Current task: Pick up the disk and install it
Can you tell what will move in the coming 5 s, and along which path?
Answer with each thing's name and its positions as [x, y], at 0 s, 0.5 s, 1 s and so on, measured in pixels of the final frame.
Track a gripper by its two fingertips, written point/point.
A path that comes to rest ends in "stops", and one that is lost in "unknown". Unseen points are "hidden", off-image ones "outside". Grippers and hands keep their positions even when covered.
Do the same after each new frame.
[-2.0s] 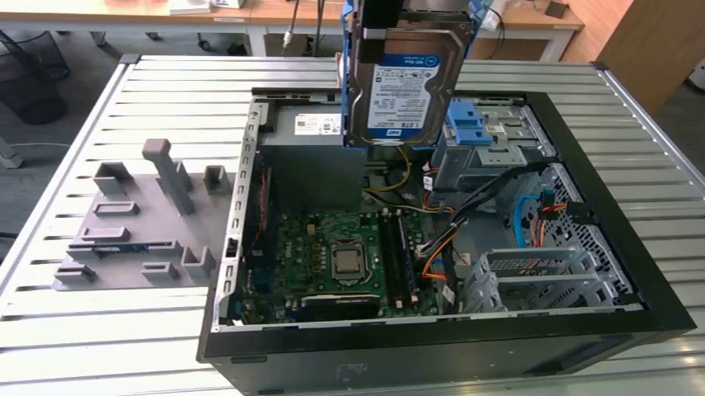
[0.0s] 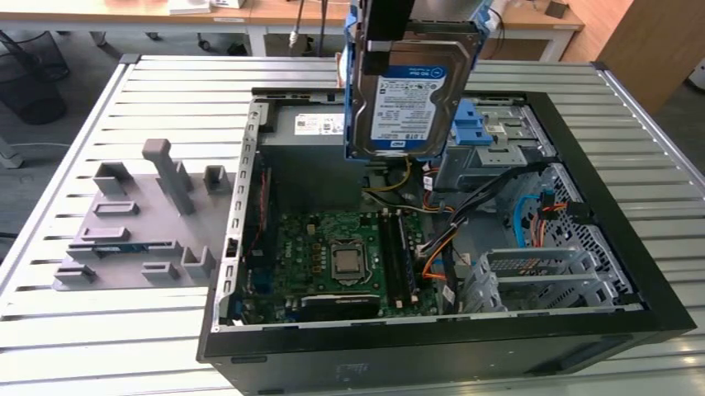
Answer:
hard disk in blue caddy: [412, 90] [415, 98] [417, 103] [422, 107] [432, 108] [437, 117] [442, 129] [449, 131] [455, 140] [460, 153] [467, 164]
gripper: [372, 55]/[375, 73] [374, 63]/[376, 81] [375, 71]/[378, 90] [379, 72]/[382, 91] [392, 73]/[396, 92] [394, 83]/[398, 104] [397, 96]/[401, 117] [402, 97]/[407, 119] [412, 100]/[417, 122] [415, 115]/[420, 138] [418, 130]/[424, 154]

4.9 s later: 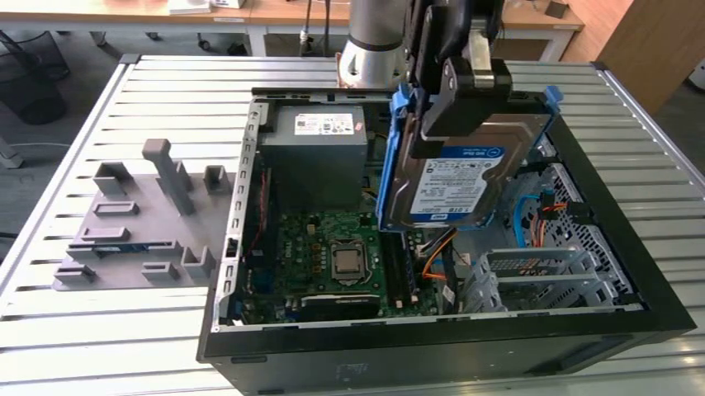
hard disk in blue caddy: [465, 163] [473, 168] [481, 174] [489, 180] [492, 185] [500, 187] [509, 189] [517, 192] [526, 196] [535, 199] [544, 200]
gripper: [418, 128]/[424, 153] [430, 132]/[436, 157] [439, 135]/[446, 160] [442, 145]/[450, 171] [445, 151]/[452, 178] [454, 153]/[462, 180] [462, 155]/[471, 182] [467, 162]/[476, 189] [474, 165]/[484, 193] [487, 167]/[498, 195] [504, 168]/[515, 196]

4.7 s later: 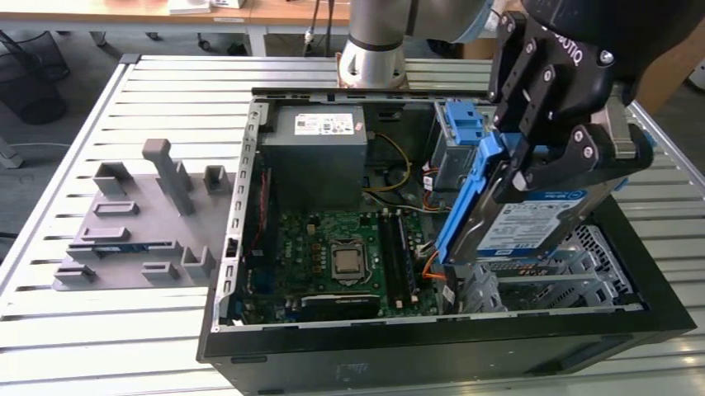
hard disk in blue caddy: [539, 200] [548, 201] [557, 201] [567, 201] [573, 202] [576, 202] [580, 203] [584, 204] [585, 207] [589, 208] [593, 208]
gripper: [494, 168]/[505, 195] [507, 168]/[519, 196] [508, 168]/[519, 196] [526, 168]/[539, 196] [537, 169]/[550, 196] [538, 169]/[551, 196] [544, 169]/[557, 196] [547, 171]/[561, 198] [548, 174]/[561, 201] [552, 175]/[566, 202] [554, 176]/[568, 203]

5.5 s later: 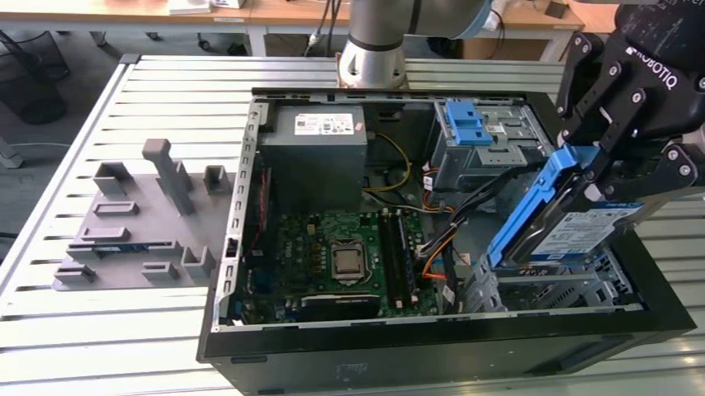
hard disk in blue caddy: [596, 209] [597, 210] [597, 210] [596, 212] [595, 214] [594, 215] [593, 217] [591, 219] [590, 221] [587, 223] [584, 226]
gripper: [558, 177]/[572, 204] [560, 178]/[574, 204] [560, 179]/[574, 205] [560, 180]/[574, 207] [559, 181]/[573, 208] [558, 183]/[572, 209] [557, 184]/[571, 211] [556, 186]/[570, 212] [555, 188]/[568, 215] [553, 191]/[566, 217] [551, 193]/[564, 220]

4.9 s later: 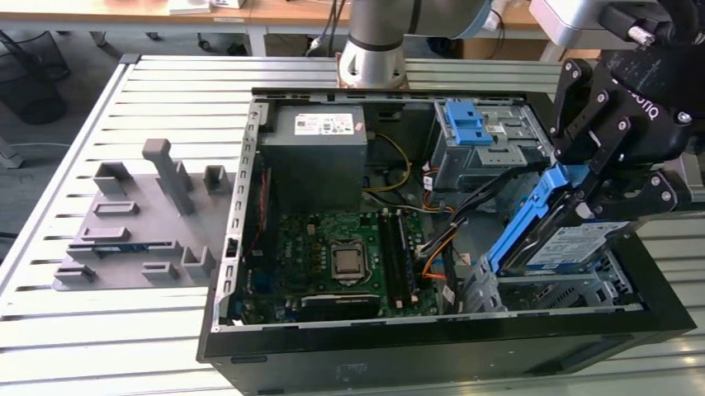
hard disk in blue caddy: [585, 225] [583, 227] [580, 229] [578, 231] [576, 234] [574, 236] [573, 238] [571, 240] [568, 242] [566, 244] [564, 246]
gripper: [552, 193]/[565, 219] [550, 196]/[563, 222] [548, 198]/[561, 225] [546, 201]/[559, 227] [545, 203]/[557, 229] [543, 205]/[556, 231] [542, 207]/[554, 233] [540, 210]/[552, 235] [538, 213]/[549, 238] [535, 216]/[547, 241] [533, 219]/[544, 244]

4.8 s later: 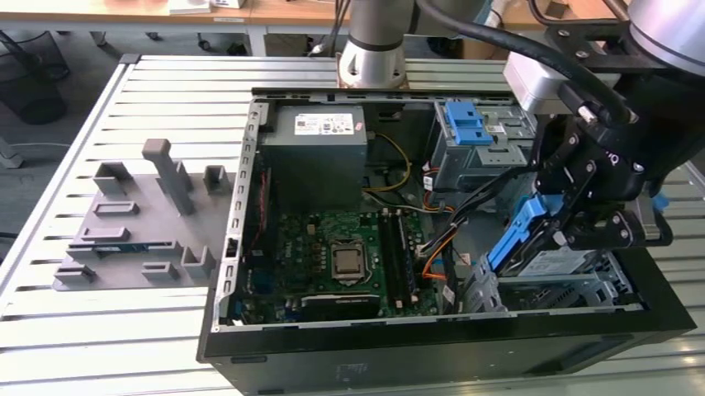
hard disk in blue caddy: [565, 245] [563, 247] [561, 249] [559, 251] [557, 253] [555, 255] [554, 257] stops
gripper: [534, 218]/[545, 243] [532, 221]/[543, 246] [530, 224]/[540, 249] [528, 227]/[538, 252] [526, 229]/[536, 254] [524, 232]/[534, 256] [522, 234]/[533, 259] [521, 236]/[531, 261] stops

